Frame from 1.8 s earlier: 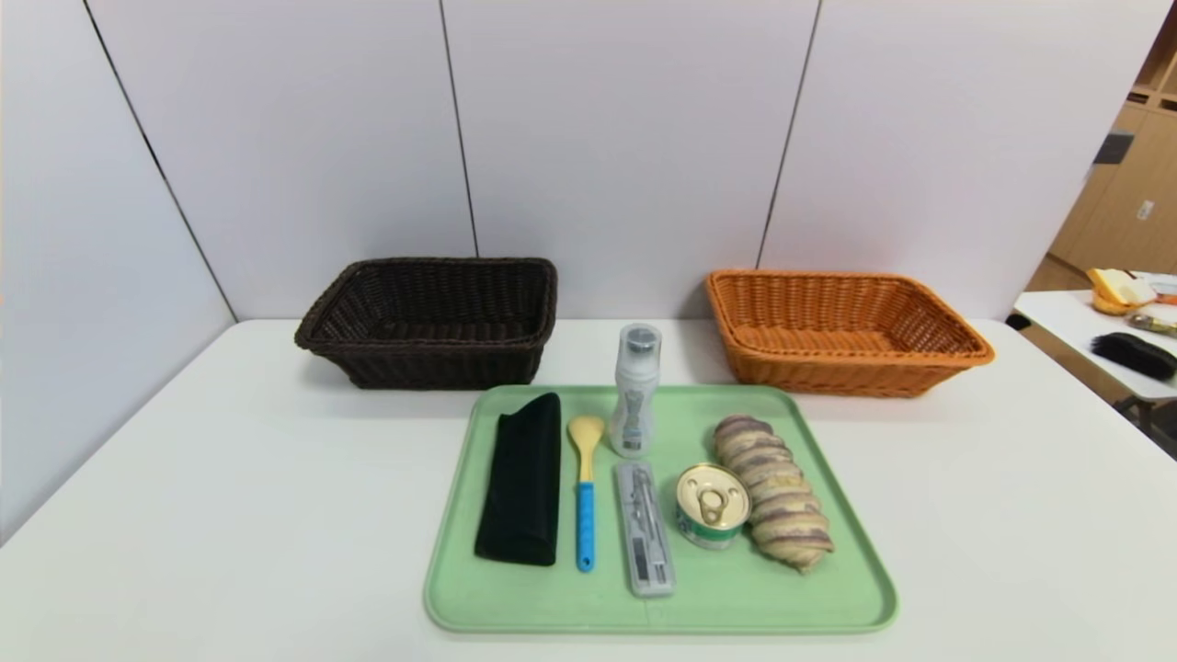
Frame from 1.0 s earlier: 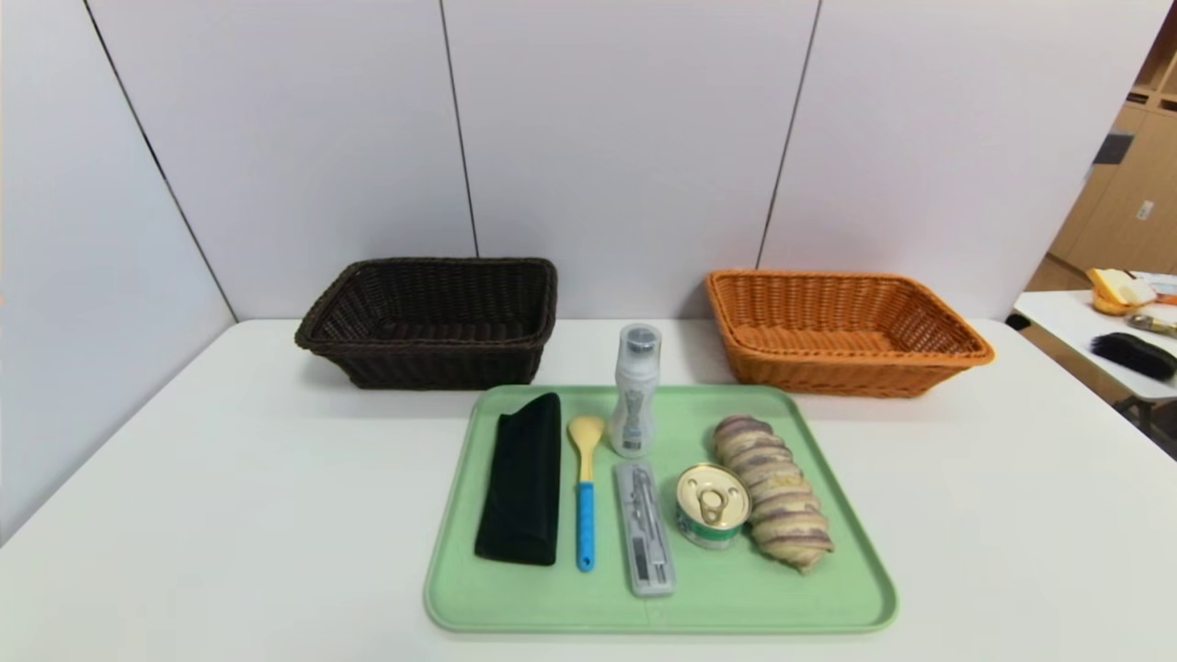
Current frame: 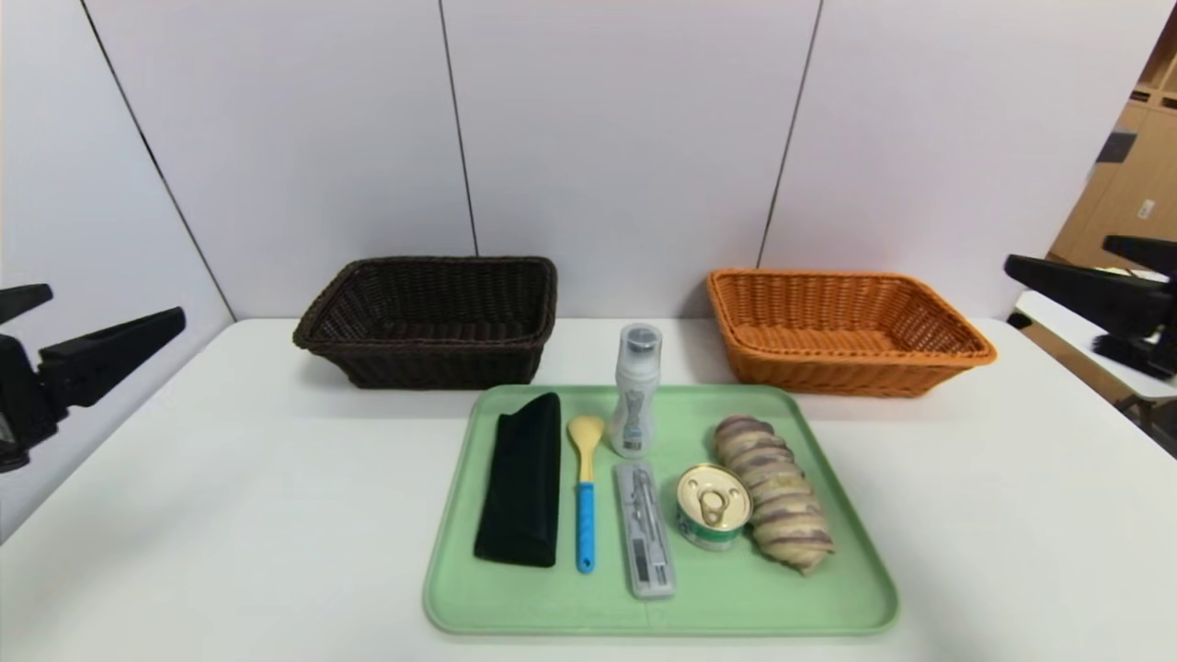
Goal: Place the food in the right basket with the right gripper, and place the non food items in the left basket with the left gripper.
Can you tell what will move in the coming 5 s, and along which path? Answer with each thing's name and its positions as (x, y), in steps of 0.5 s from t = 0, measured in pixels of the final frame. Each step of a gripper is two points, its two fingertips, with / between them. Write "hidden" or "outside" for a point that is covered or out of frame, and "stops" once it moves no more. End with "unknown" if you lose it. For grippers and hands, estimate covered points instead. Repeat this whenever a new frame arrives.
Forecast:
striped bread loaf: (772, 491) (772, 491) (772, 491) (772, 491) (772, 491) (774, 492) (781, 497) (798, 471) (834, 385) (871, 298) (882, 266)
robot's left gripper: (44, 302)/(168, 321) (108, 324)/(220, 343) (111, 329)/(223, 349) (107, 355)/(219, 375) (96, 392)/(210, 415) (83, 402)/(199, 426) stops
robot's right gripper: (1024, 275)/(1114, 255) (869, 289)/(940, 291) (796, 391)/(868, 371) (748, 436)/(818, 414) (736, 453)/(805, 432) (715, 459)/(782, 437) (727, 458)/(771, 444) (744, 449)/(750, 447) (743, 352)/(749, 349) (855, 200)/(862, 199) (876, 228)/(882, 227)

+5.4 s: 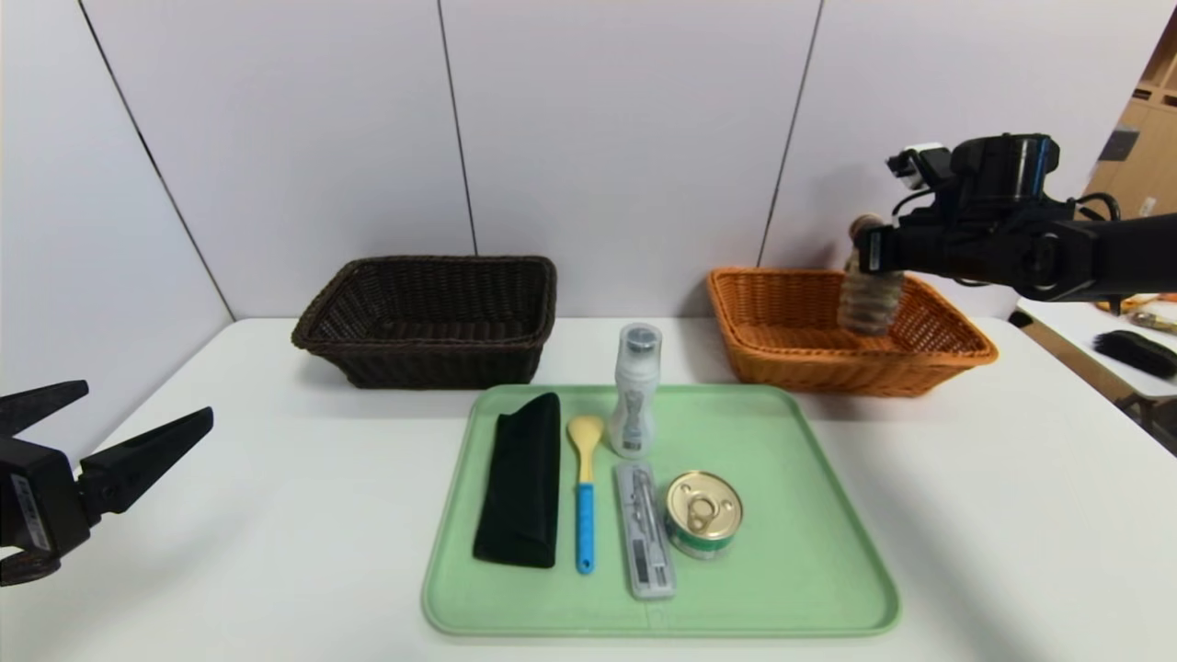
striped bread loaf: (872, 278) (863, 290) (852, 296) (854, 293) (859, 303) (864, 315) stops
robot's left gripper: (83, 398)/(199, 420) (95, 389)/(209, 410) (99, 392)/(212, 413) (99, 393)/(212, 414) (99, 395)/(212, 417) (99, 398)/(212, 419) (101, 408)/(214, 430) (104, 425)/(216, 446) (103, 436)/(215, 456) stops
robot's right gripper: (865, 240)/(871, 239) (863, 259)/(873, 257) (848, 258)/(893, 250) (864, 252)/(929, 240) (867, 255)/(939, 243) (849, 253)/(922, 244) (744, 310)/(819, 303) (704, 386)/(772, 364) (723, 431)/(779, 386) (748, 511)/(798, 453) (736, 557)/(783, 490)

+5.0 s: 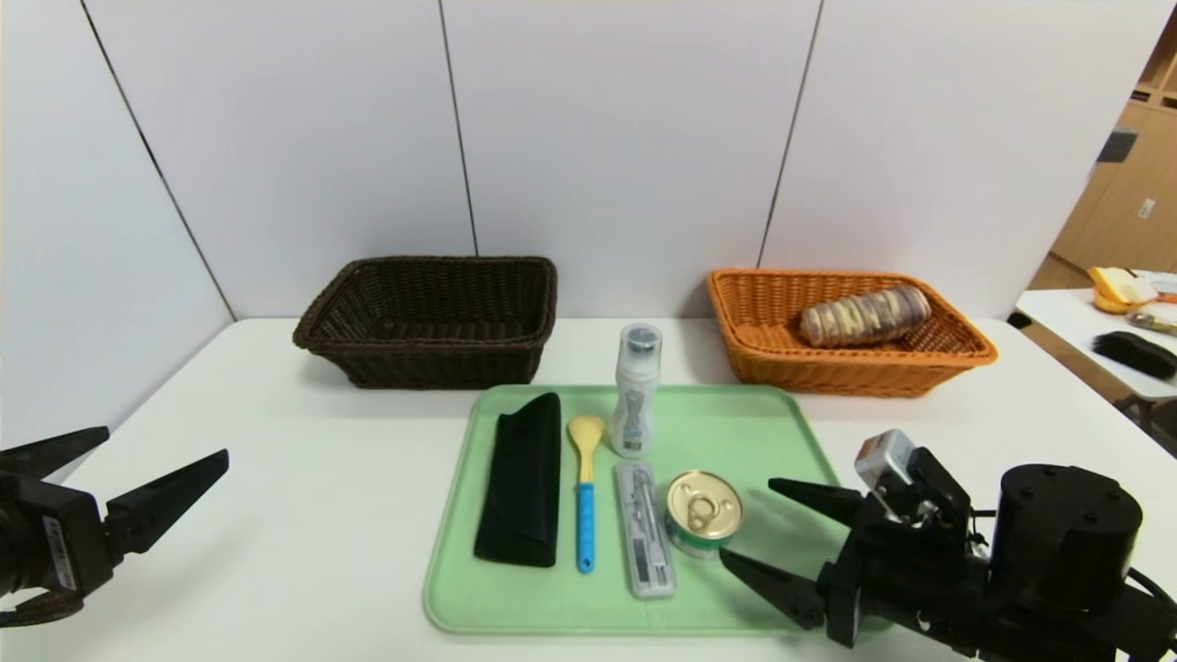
green tin can: (703, 513) (703, 513) (706, 508) (712, 499) (717, 485) (742, 420) (809, 274) (831, 262) (817, 291) (800, 308) (794, 327)
robot's right gripper: (736, 557)/(783, 490) (710, 559)/(754, 492) (687, 549)/(731, 486) (692, 537)/(721, 497) (696, 538)/(721, 503) (716, 448)/(745, 417) (778, 296)/(813, 278) (817, 262)/(852, 255) (803, 301)/(839, 297) (787, 314)/(821, 310) (781, 315)/(829, 309)

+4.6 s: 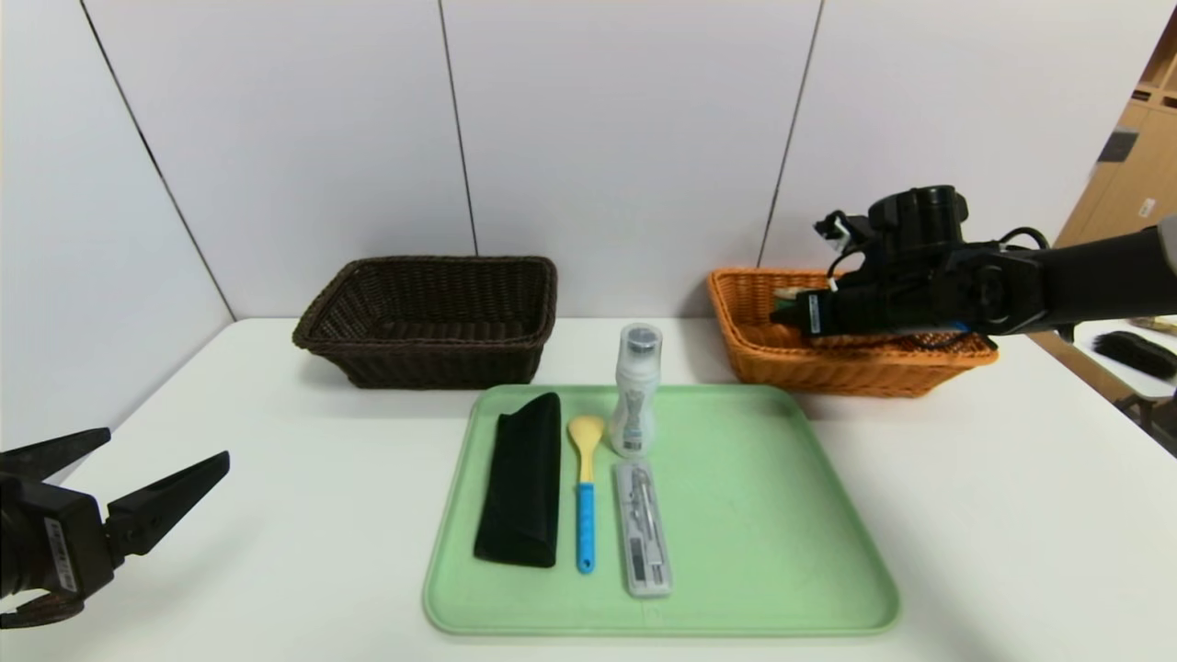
green tin can: (798, 311) (793, 331) (793, 334) (793, 335) hidden hidden (793, 335) stops
robot's right gripper: (786, 316)/(820, 312) (780, 315)/(830, 309) (777, 282)/(837, 274) (732, 291)/(803, 280) (683, 365)/(767, 358) (630, 447)/(717, 424) (644, 506)/(728, 468) (624, 516)/(707, 476) (618, 526)/(700, 486) (612, 524)/(693, 485) (638, 514)/(674, 496)

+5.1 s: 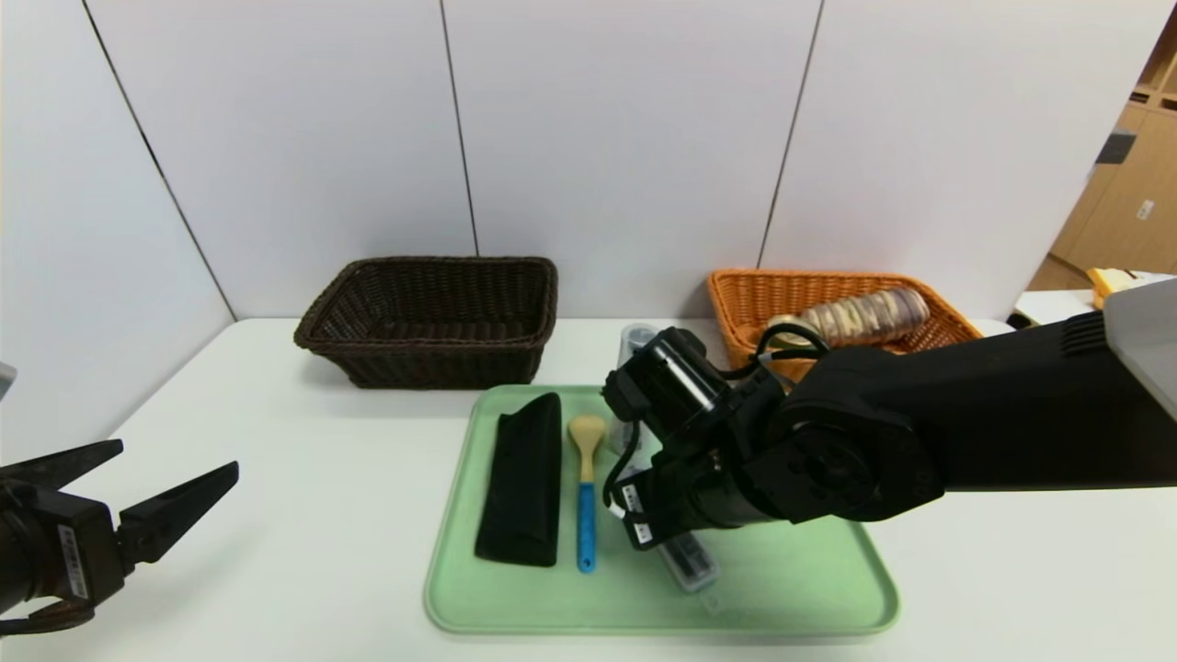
clear plastic compass case: (664, 526) (676, 521) (725, 446) (759, 371) (758, 304) (760, 257) (758, 285) (756, 304) stops
robot's left gripper: (119, 455)/(226, 473) (119, 456)/(227, 474) (118, 457)/(226, 474) (118, 449)/(226, 467) (131, 415)/(235, 424) (144, 407)/(247, 413) stops
robot's right gripper: (641, 513)/(671, 498) (651, 506)/(675, 494) (673, 468)/(700, 458) (755, 326)/(781, 322) (765, 233)/(789, 230) (750, 235)/(772, 233) (753, 267)/(773, 264) (741, 271)/(787, 265) (732, 232)/(797, 225) (724, 256)/(799, 245) (728, 325)/(798, 299)

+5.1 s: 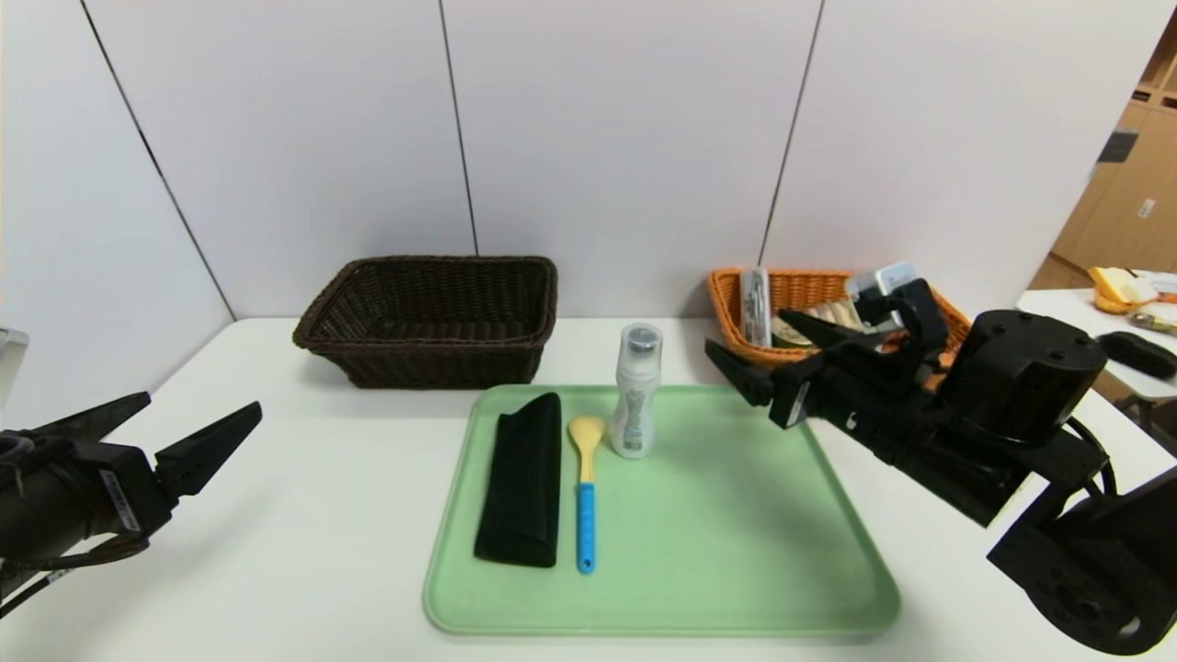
white bottle: (635, 392) (635, 392) (635, 392) (635, 392) (638, 389) (645, 382) (632, 334) (585, 191) (520, 207) (507, 252) (511, 276)
robot's right gripper: (723, 343)/(792, 315) (693, 391)/(756, 352) (656, 416)/(715, 373) (617, 401)/(674, 361) (600, 399)/(650, 363) (615, 388)/(635, 373) (604, 353)/(626, 338) (547, 202)/(574, 190) (485, 210)/(513, 197) (477, 248)/(504, 235) (482, 282)/(512, 266)

